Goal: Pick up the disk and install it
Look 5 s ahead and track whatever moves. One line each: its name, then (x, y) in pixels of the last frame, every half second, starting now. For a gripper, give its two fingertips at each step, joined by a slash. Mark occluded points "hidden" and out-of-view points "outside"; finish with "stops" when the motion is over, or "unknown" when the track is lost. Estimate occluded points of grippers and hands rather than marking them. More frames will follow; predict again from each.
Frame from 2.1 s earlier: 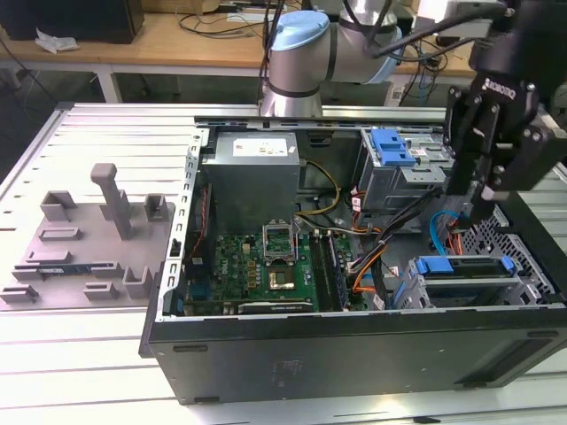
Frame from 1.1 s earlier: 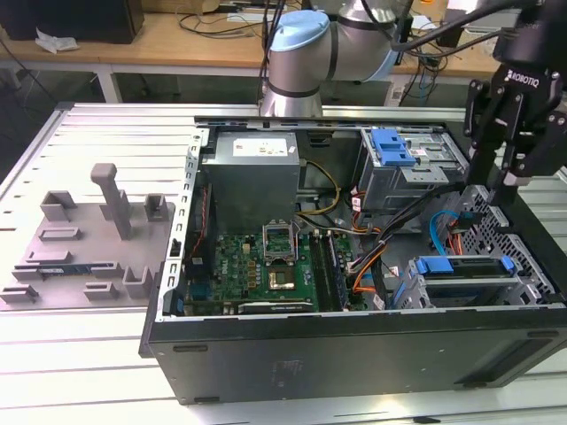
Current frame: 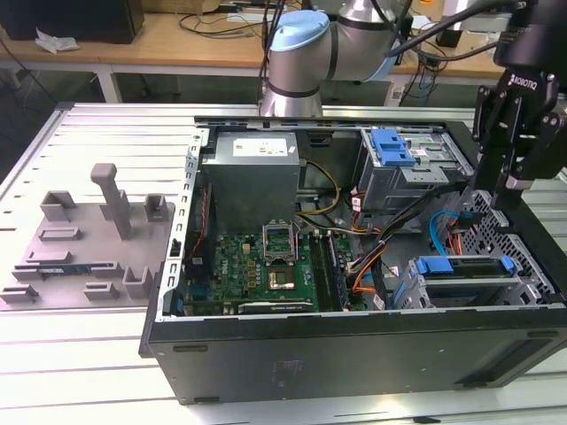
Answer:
gripper: (485, 189)/(503, 208) (483, 187)/(501, 202) (486, 188)/(506, 203) (482, 182)/(502, 194) (477, 186)/(496, 197) (475, 193)/(492, 204) (480, 199)/(488, 205) (475, 203)/(483, 208) (471, 207)/(479, 213) stops

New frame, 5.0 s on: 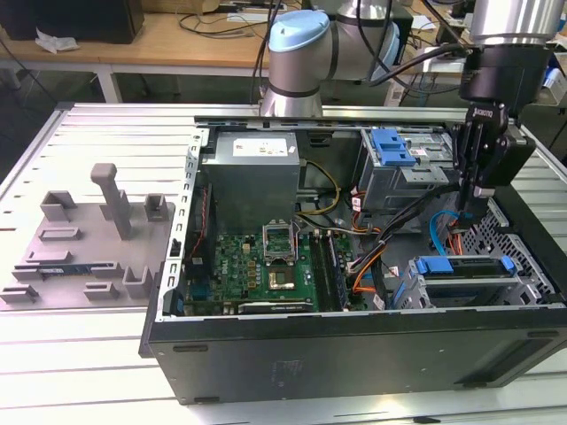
black SATA power connector: (460, 227) (460, 227) (460, 227) (460, 227) (460, 227) (461, 227) (461, 227) (465, 228) (470, 231) (474, 233) (478, 235)
gripper: (469, 211)/(477, 216) (470, 212)/(478, 217) (470, 212)/(477, 218) (470, 213)/(477, 218) (471, 214)/(476, 217) (472, 214)/(475, 216) (473, 214)/(475, 216) (476, 213)/(479, 215) (481, 214)/(484, 216) (489, 227)/(492, 230) (487, 229)/(489, 233)

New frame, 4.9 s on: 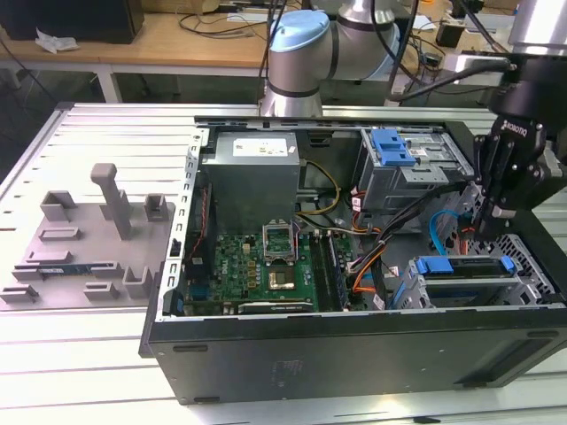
gripper: (488, 230)/(491, 233) (484, 228)/(487, 231) (486, 227)/(488, 231) (489, 229)/(491, 232) (486, 223)/(488, 227) (488, 222)/(490, 227) (492, 225)/(494, 230) (494, 228)/(496, 233) (494, 228)/(497, 233) (495, 230)/(497, 234) (498, 236)/(501, 241)

